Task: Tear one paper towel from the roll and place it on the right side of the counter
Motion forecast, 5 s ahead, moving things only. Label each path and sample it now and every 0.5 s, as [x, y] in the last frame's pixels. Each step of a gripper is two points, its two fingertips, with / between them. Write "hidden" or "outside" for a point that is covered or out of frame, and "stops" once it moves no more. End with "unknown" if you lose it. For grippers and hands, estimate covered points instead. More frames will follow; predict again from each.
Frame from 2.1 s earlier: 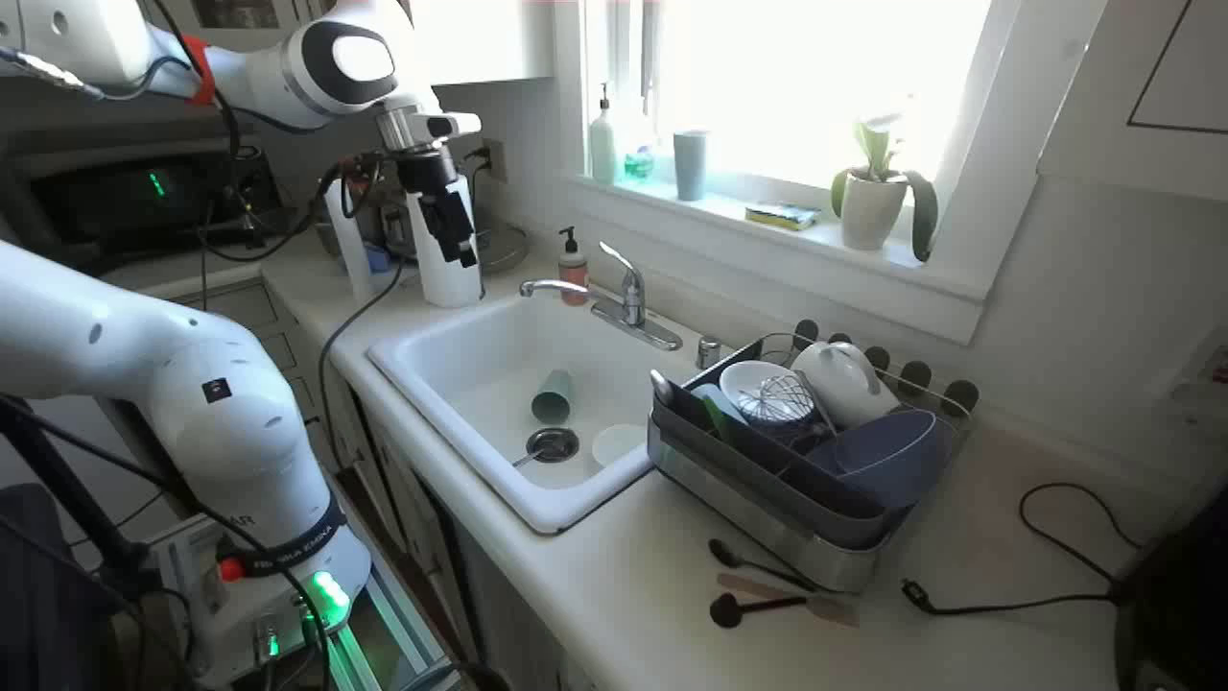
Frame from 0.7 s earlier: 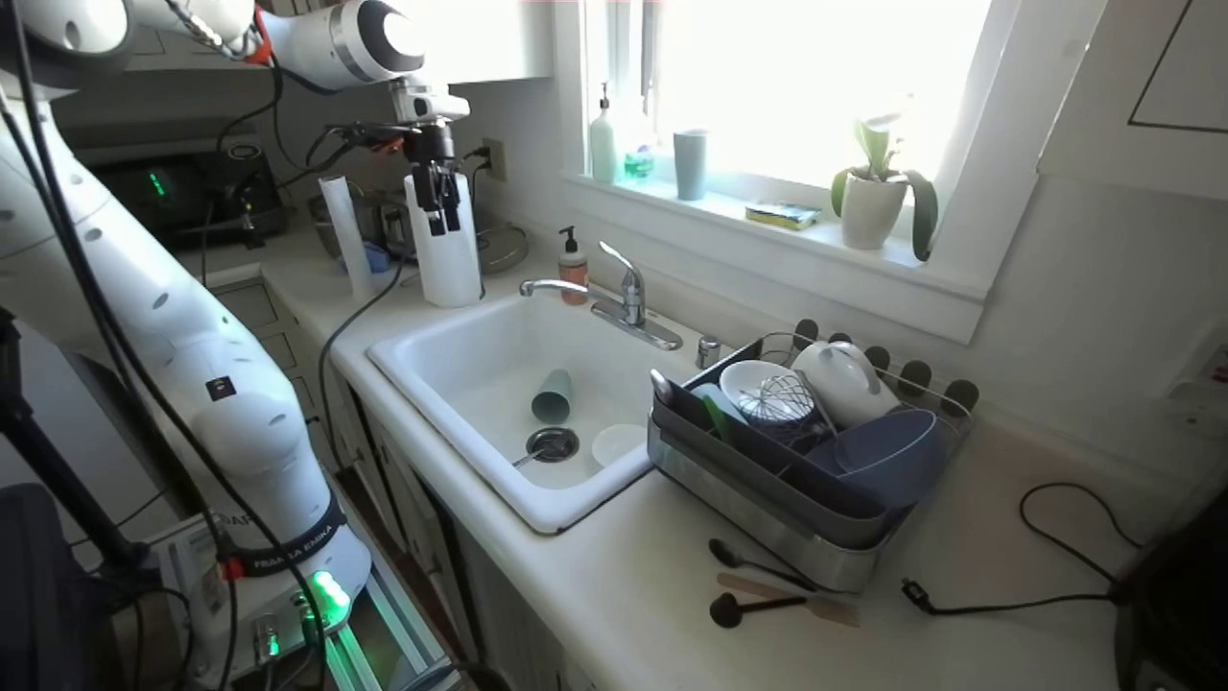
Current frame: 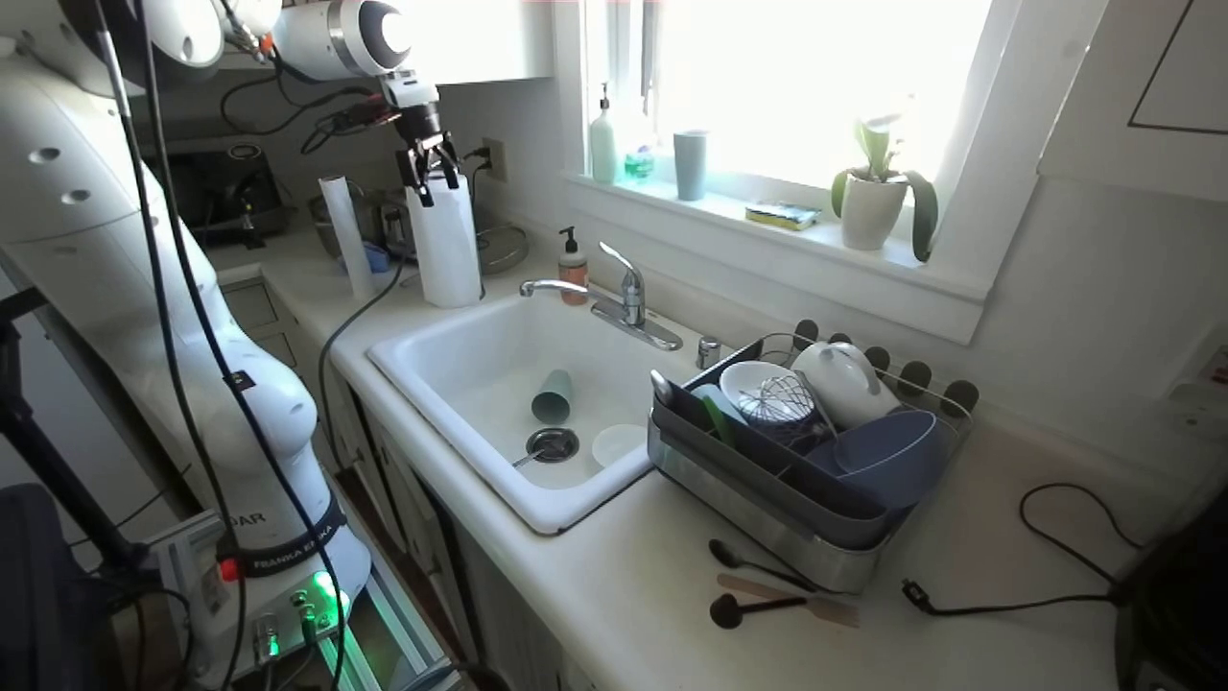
white paper towel sheet: [447, 244] [447, 244] [447, 244] [447, 244] [447, 244] [447, 244] [446, 252] [443, 269] [441, 278] stops
white paper towel roll: [445, 242] [445, 242] [445, 242] [445, 242] [445, 242] [445, 242] [440, 243] [427, 247] stops
gripper: [431, 204]/[455, 188] [431, 204]/[455, 186] [433, 207]/[458, 189] [431, 209]/[455, 191] [427, 210]/[440, 201] [429, 207]/[429, 207] [435, 233]/[435, 233] [441, 256]/[441, 256] [440, 271]/[440, 271] [441, 285]/[441, 285] [442, 290]/[442, 290]

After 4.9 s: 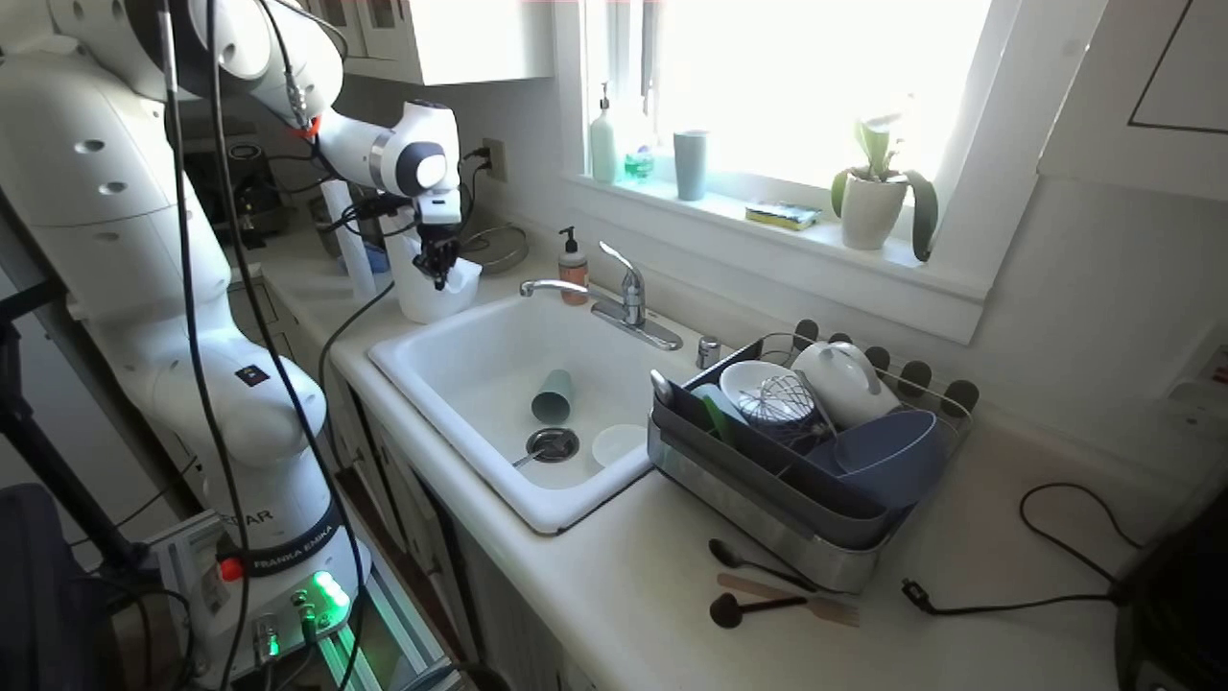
white paper towel sheet: [439, 286] [439, 288] [439, 288] [438, 288] [437, 288] [436, 288] [442, 286] [450, 289] [453, 300] [460, 311] [470, 320]
gripper: [442, 289]/[442, 289] [442, 293]/[443, 293] [446, 296]/[446, 296] [451, 297]/[451, 297] [449, 301]/[449, 300] [448, 303]/[448, 303] [469, 287]/[469, 287] [487, 288]/[487, 288] [482, 322]/[481, 322] [491, 338]/[491, 338] [506, 350]/[506, 350]

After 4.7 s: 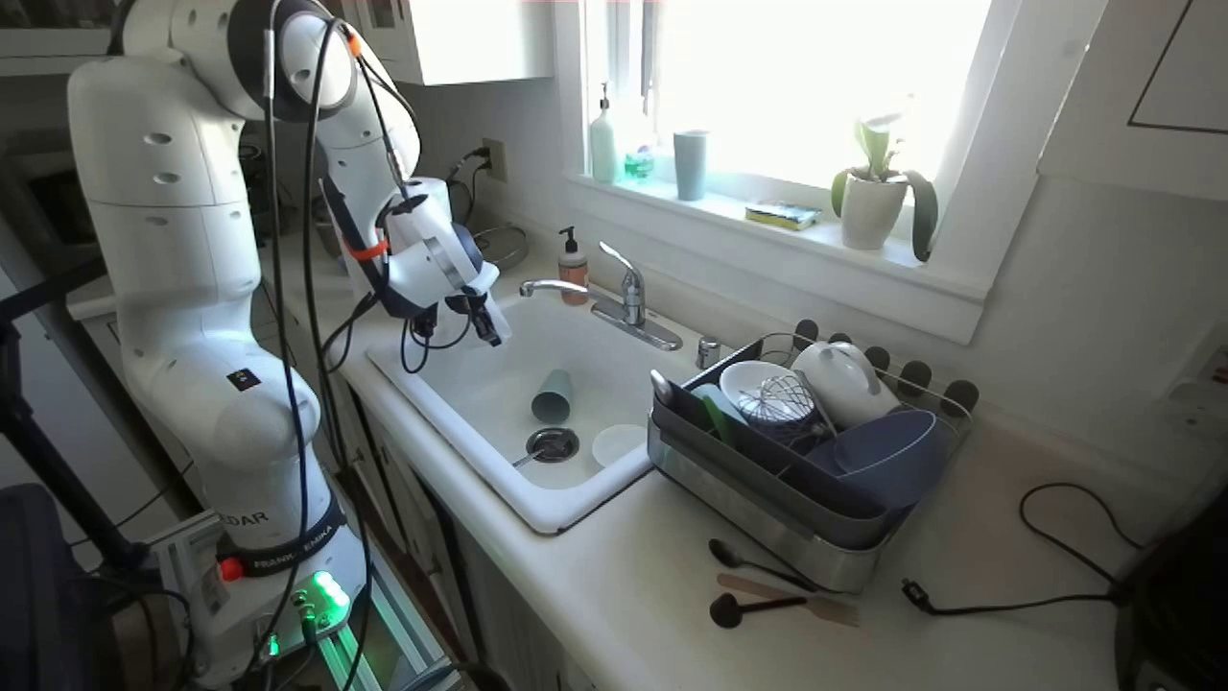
white paper towel sheet: [462, 315] [473, 322] [484, 330] [494, 336] [496, 338] [494, 340] [495, 350] [534, 369] [589, 354] [618, 321] [639, 285]
gripper: [495, 342]/[495, 342] [512, 355]/[512, 355] [532, 361]/[532, 360] [537, 343]/[537, 342] [544, 335]/[544, 334] [538, 346]/[538, 345] [526, 357]/[526, 357] [563, 357]/[563, 356] [599, 322]/[599, 322] [619, 273]/[619, 273] [620, 217]/[621, 217]

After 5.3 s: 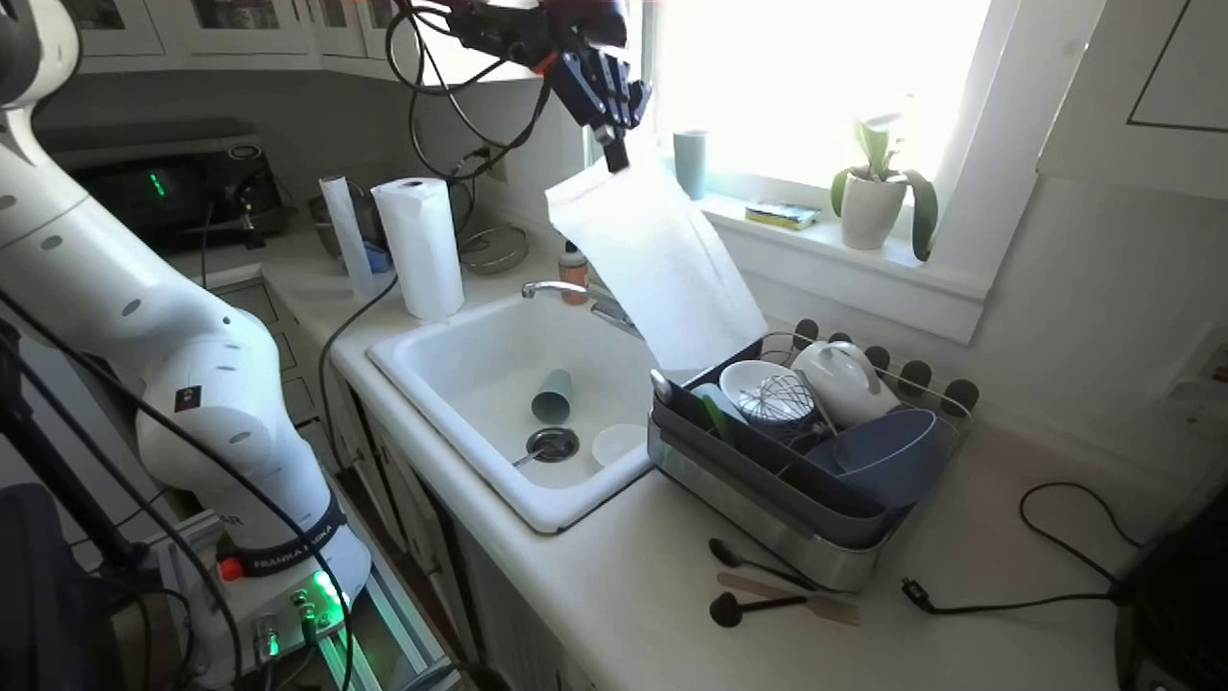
white paper towel sheet: [656, 265] [686, 258] [698, 388] [601, 484] [549, 541] [582, 513] [594, 503] [600, 515] [617, 527] [624, 532] [625, 534]
gripper: [624, 168]/[625, 168] [629, 103]/[630, 103] [645, 219]/[646, 220] [590, 368]/[591, 368] [549, 445]/[550, 445] [571, 424]/[571, 424] [571, 424]/[571, 424] [577, 436]/[576, 436] [604, 444]/[604, 444] [623, 463]/[622, 463] [618, 457]/[606, 456]

